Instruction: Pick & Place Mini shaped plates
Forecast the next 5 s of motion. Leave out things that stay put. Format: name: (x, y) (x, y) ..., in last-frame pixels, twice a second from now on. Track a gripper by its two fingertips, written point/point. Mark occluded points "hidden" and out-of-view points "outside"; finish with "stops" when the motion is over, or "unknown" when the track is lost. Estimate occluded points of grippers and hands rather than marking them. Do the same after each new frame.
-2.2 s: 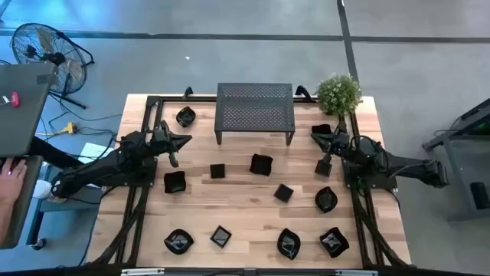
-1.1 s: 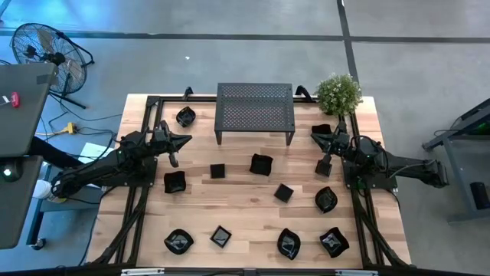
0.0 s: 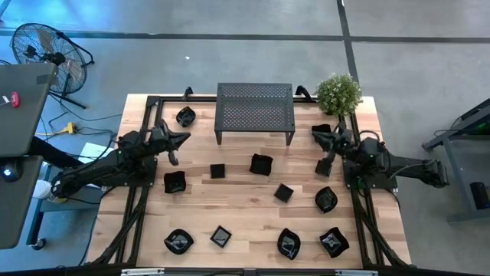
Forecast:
small black square dish: (284, 193) (284, 193) (284, 193) (284, 193) (284, 193) (283, 193) (273, 166) (258, 123) stops
robot's right gripper: (312, 133)/(312, 132) (308, 132)/(308, 132) (289, 178)/(289, 178) (284, 186)/(287, 181) (282, 188)/(283, 186) (282, 189)/(282, 189) (271, 166)/(271, 166) (261, 115)/(262, 115) stops

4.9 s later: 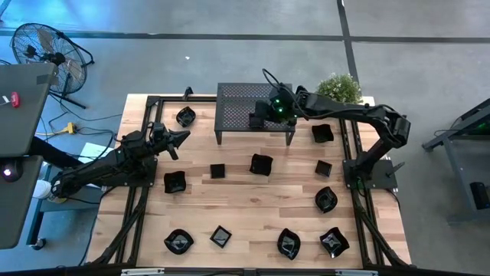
black wavy square dish: (261, 165) (261, 165) (261, 165) (260, 165) (259, 165) (258, 162) (251, 150) (240, 136) (236, 133) (234, 130) (238, 141)
robot's left gripper: (190, 133)/(190, 133) (193, 140)/(193, 140) (194, 139)/(194, 139) (195, 141)/(195, 141) (195, 142)/(195, 142) (193, 139)/(193, 139) (215, 129)/(215, 129) (226, 125)/(228, 130) (227, 126)/(228, 128) (225, 121)/(225, 121) (218, 104)/(218, 104)
robot's right gripper: (262, 117)/(263, 118) (268, 122)/(270, 120) (276, 168)/(276, 168) (272, 168)/(274, 168) (268, 166)/(270, 166) (266, 165)/(266, 165) (260, 137)/(260, 137) (249, 128)/(249, 128) (246, 127)/(246, 127) (243, 126)/(244, 125) (244, 122)/(246, 119)

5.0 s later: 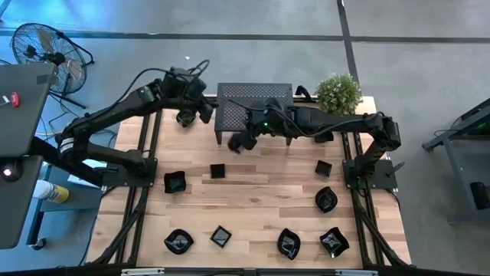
black wavy square dish: (238, 141) (235, 146) (236, 147) (236, 149) (235, 152) stops
robot's left gripper: (218, 104)/(218, 104) (217, 108)/(217, 108) (201, 125)/(201, 125) (189, 126)/(189, 126) (189, 128)/(189, 128) (190, 129)/(190, 129) (196, 141)/(197, 142) (211, 149)/(213, 151) (221, 152)/(224, 155) (220, 150)/(226, 153) (223, 158)/(224, 159)
robot's right gripper: (244, 122)/(246, 119) (248, 121)/(248, 120) (256, 157)/(257, 157) (250, 154)/(254, 153) (246, 149)/(250, 147) (245, 153)/(245, 152) (246, 157)/(246, 157) (260, 149)/(261, 148) (277, 134)/(277, 133) (279, 132)/(280, 131) (279, 129)/(280, 128)

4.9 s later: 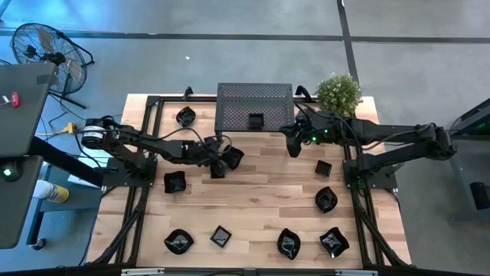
black wavy square dish: (231, 157) (233, 144) (235, 131) (232, 120) (229, 108) (231, 105) stops
robot's left gripper: (222, 158)/(224, 159) (231, 161)/(231, 161) (225, 128)/(225, 128) (218, 107)/(218, 107) (219, 107)/(219, 107) (219, 103)/(220, 103) (219, 98)/(222, 100) (219, 91)/(221, 92) (216, 95)/(216, 95) (207, 115)/(207, 115) (205, 114)/(205, 114)
robot's right gripper: (279, 130)/(280, 129) (280, 128)/(280, 128) (279, 128)/(279, 127) (279, 126)/(279, 126) (279, 126)/(279, 126) (279, 126)/(279, 126) (279, 126)/(279, 125) (281, 126)/(282, 125) (306, 155)/(306, 155) (313, 186)/(312, 182) (320, 197)/(318, 192)

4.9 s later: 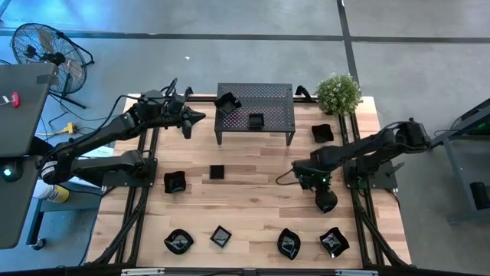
black rounded leaf-shaped dish: (326, 200) (324, 198) (322, 196) (322, 197) (322, 197) (321, 198) (319, 202) (317, 204) (317, 205) (316, 208) (314, 212)
robot's right gripper: (320, 199)/(318, 194) (316, 194)/(315, 189) (314, 193)/(312, 188) (313, 192)/(313, 192) (302, 190)/(302, 190) (315, 191)/(313, 185) (317, 195)/(315, 193) (314, 195)/(314, 195) stops

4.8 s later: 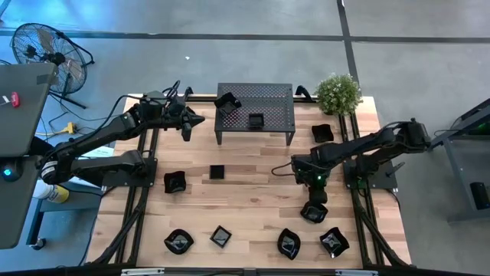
black rounded leaf-shaped dish: (314, 212) (314, 212) (312, 214) (308, 216) (288, 199) (274, 103) (277, 96) stops
robot's left gripper: (205, 119)/(205, 119) (205, 119)/(205, 119) (205, 119)/(205, 119) (205, 119)/(205, 119) (205, 119)/(205, 119) (205, 114)/(205, 114) (204, 111)/(204, 111) (204, 112)/(204, 112) (203, 116)/(203, 116) (200, 125)/(200, 125) (182, 153)/(183, 154)
robot's right gripper: (312, 199)/(312, 199) (314, 203)/(314, 198) (313, 208)/(314, 204) (310, 209)/(310, 209) (292, 191)/(292, 191) (282, 107)/(282, 107) (285, 100)/(285, 100) (288, 101)/(289, 102) (291, 94)/(295, 95) (279, 113)/(279, 113) (282, 130)/(282, 130)

